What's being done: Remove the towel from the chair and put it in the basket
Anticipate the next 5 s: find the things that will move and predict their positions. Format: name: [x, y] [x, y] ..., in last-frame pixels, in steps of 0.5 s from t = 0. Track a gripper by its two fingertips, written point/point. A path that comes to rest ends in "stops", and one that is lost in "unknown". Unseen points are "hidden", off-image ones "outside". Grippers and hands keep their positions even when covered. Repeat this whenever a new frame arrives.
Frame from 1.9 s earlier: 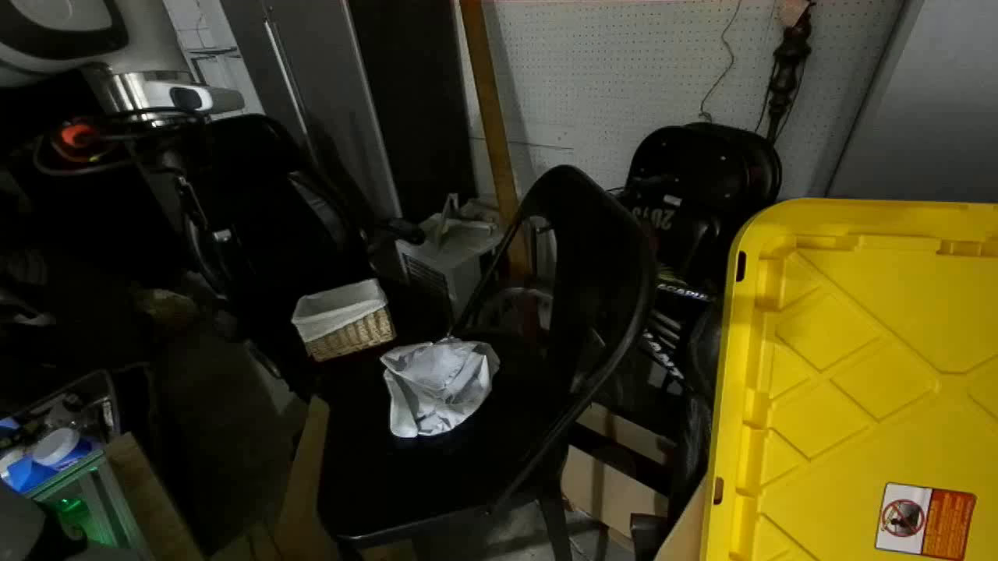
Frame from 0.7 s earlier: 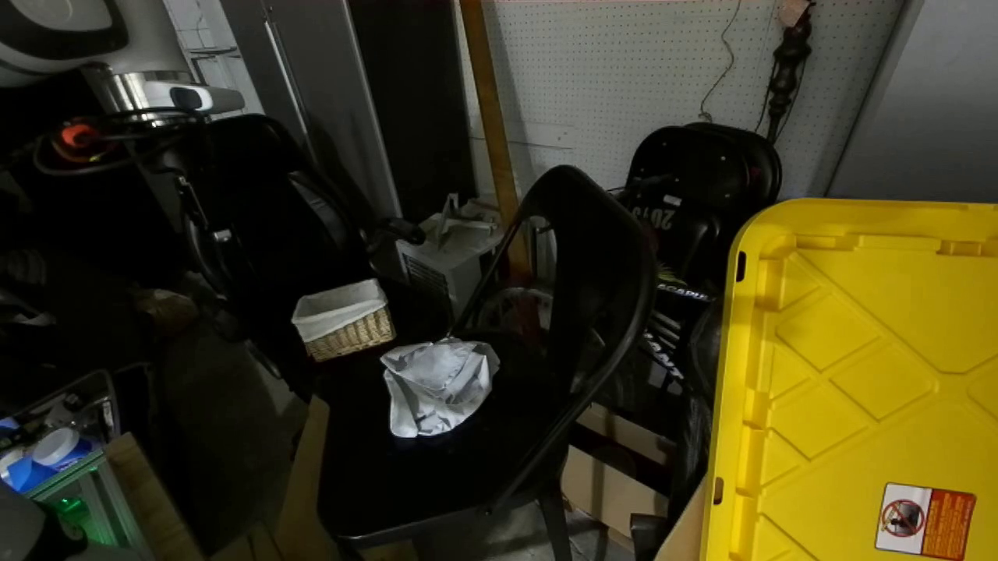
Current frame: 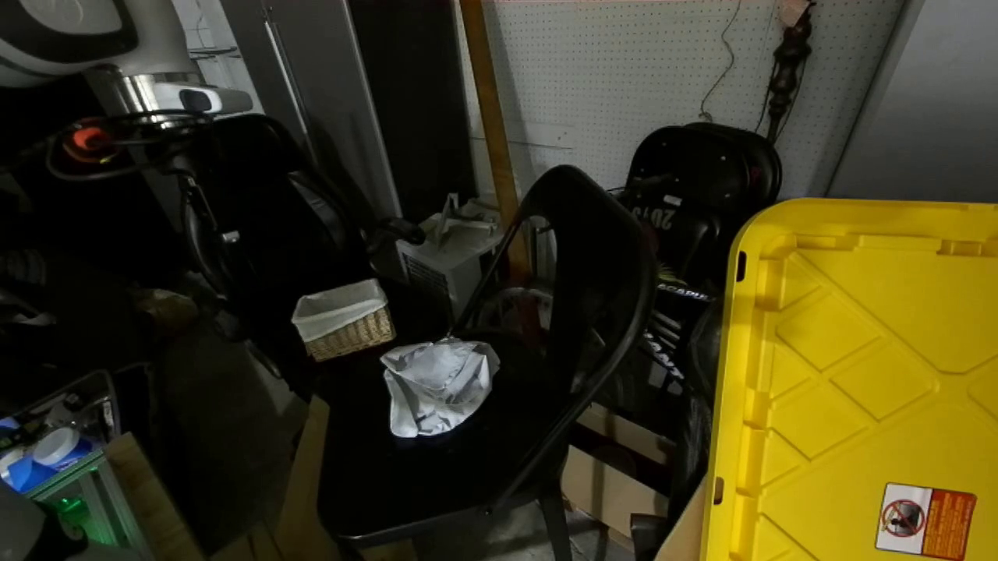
gripper: [241, 256]/[229, 247] [310, 269]/[291, 254] [383, 303]/[356, 282] [416, 349]/[384, 319] [445, 386]/[411, 353] [446, 388]/[413, 355] [458, 389]/[425, 356] [479, 393]/[444, 363] [493, 404]/[456, 377] stops

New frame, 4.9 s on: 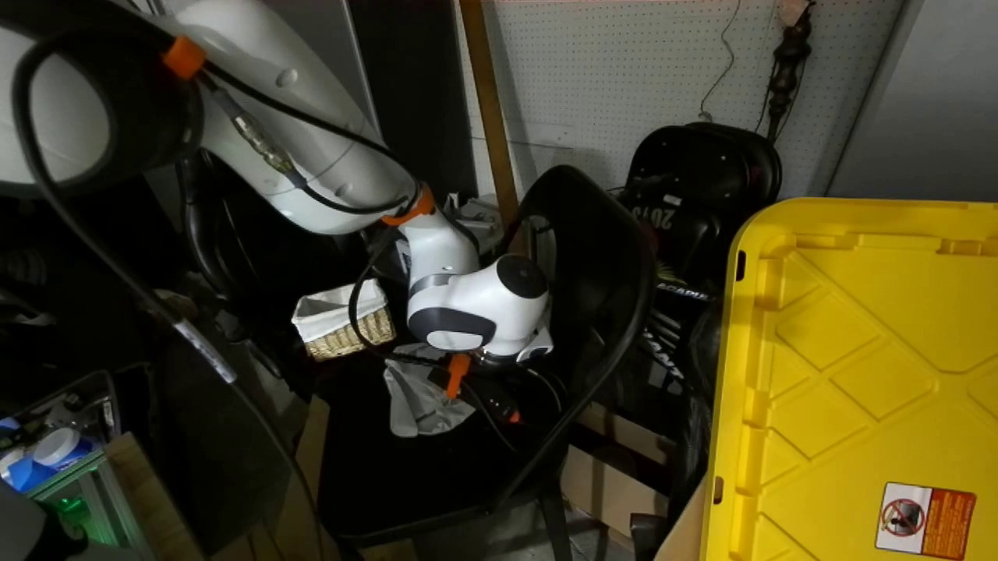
light grey towel: [438, 386] [431, 388] [410, 385] [407, 383] [404, 381] [402, 341] [380, 284] [359, 264] [350, 270] [343, 270] [338, 274]
gripper: [496, 403]/[457, 380] [478, 394]/[439, 373] [456, 388]/[419, 368] [443, 385]/[424, 375] [432, 372]/[426, 369] [423, 325]/[418, 322] [389, 254]/[383, 252] [361, 235]/[356, 233] [356, 249]/[351, 247] [345, 246]/[341, 245] [346, 247]/[342, 246]

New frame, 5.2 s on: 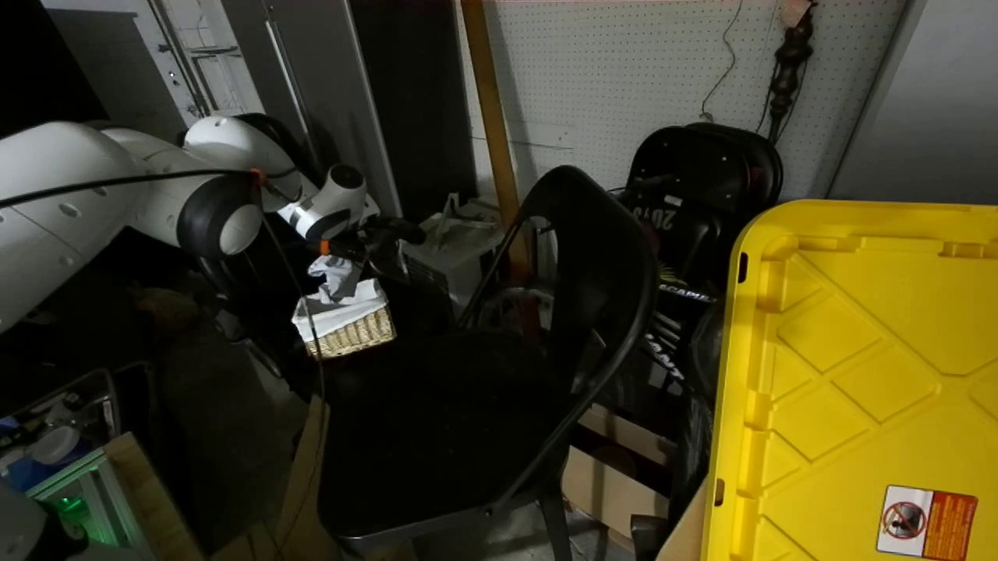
light grey towel: [337, 279] [337, 279] [334, 282] [333, 286] [335, 287] [335, 289] [334, 297] [337, 305] stops
gripper: [343, 252]/[339, 251] [345, 252]/[340, 251] [342, 257]/[337, 256] [338, 260]/[333, 259] [335, 262]/[331, 261] [336, 247]/[332, 248] [337, 251]/[318, 254] [349, 270]/[318, 271] [343, 266]/[312, 261] [351, 273]/[323, 264] [353, 291]/[334, 277]

